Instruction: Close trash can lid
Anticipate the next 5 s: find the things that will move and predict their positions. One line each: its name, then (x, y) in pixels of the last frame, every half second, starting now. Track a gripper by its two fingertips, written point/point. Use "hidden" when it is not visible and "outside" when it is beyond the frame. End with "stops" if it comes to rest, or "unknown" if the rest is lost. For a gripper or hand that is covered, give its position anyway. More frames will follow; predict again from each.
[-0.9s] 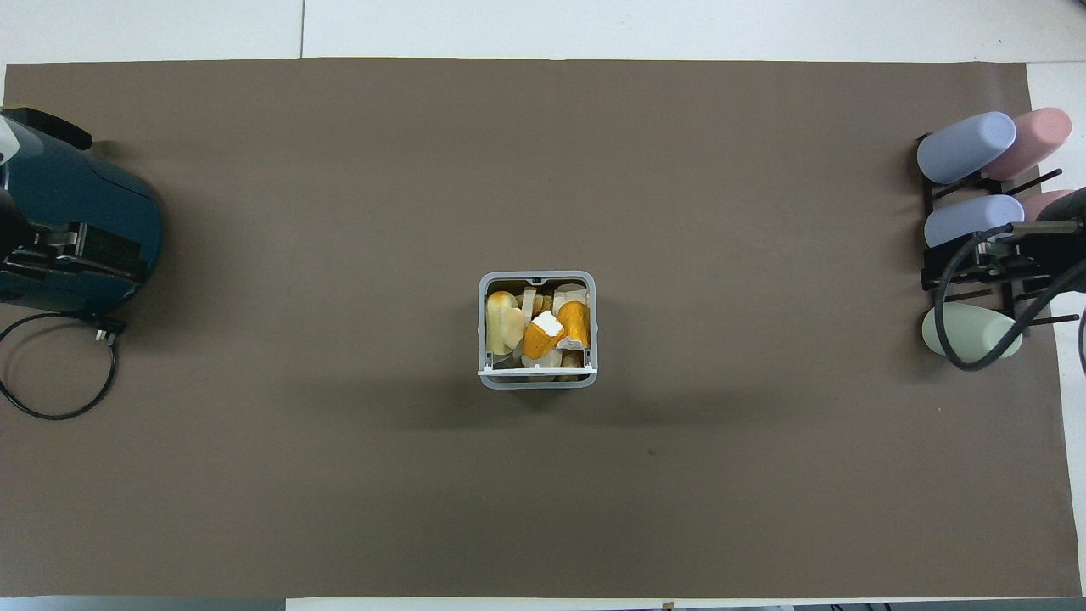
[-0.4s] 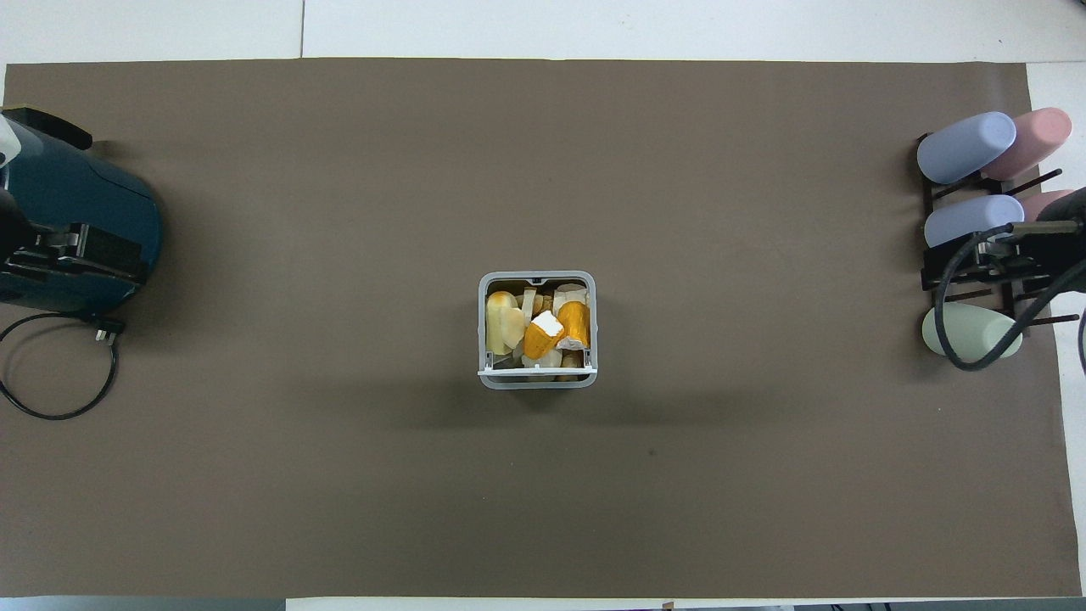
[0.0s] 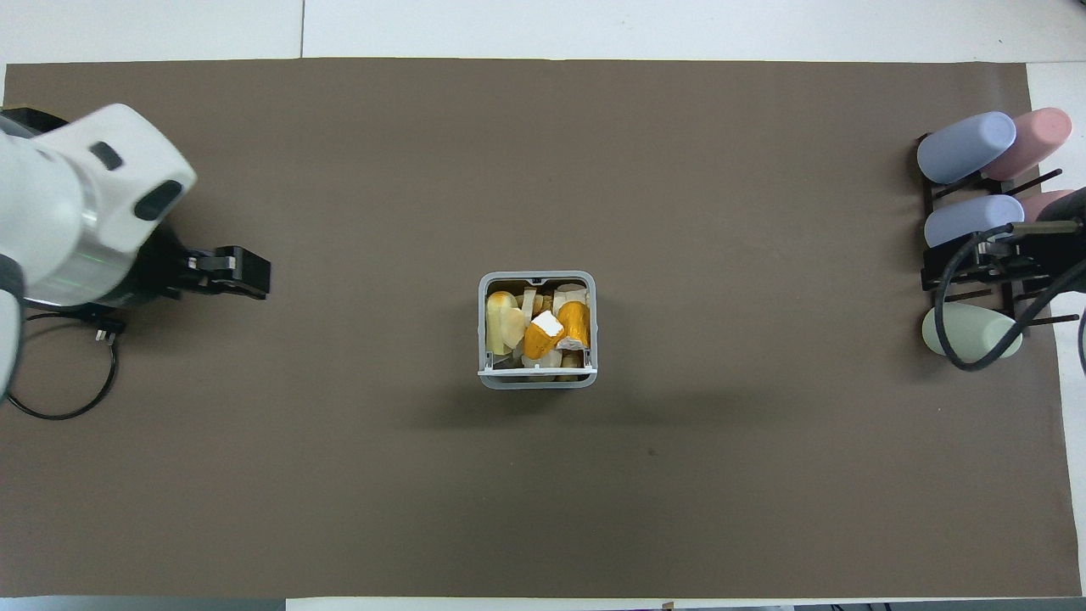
white trash can lid: (538, 372) (538, 372) (538, 372) (538, 372) (538, 360) (538, 346) (538, 333) stops
left gripper: (268, 272)/(266, 283) (444, 370)/(443, 382) (518, 412)/(517, 422) (539, 402)/(538, 413) (559, 368)/(559, 377) (556, 332)/(556, 342) (555, 299)/(555, 309) (552, 287)/(553, 298) (556, 285)/(558, 294) stops

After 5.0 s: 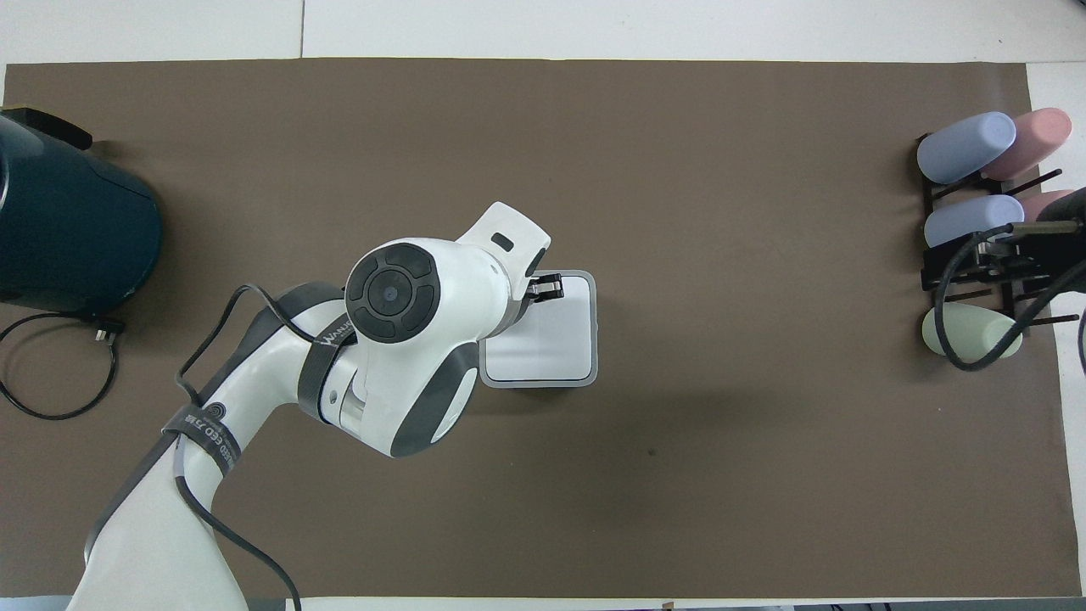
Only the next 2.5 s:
left gripper: (558, 283)/(560, 292) (477, 245)/(479, 255) (241, 266)/(240, 276) (72, 293)/(68, 305) (94, 295)/(91, 307) (107, 287)/(103, 299)

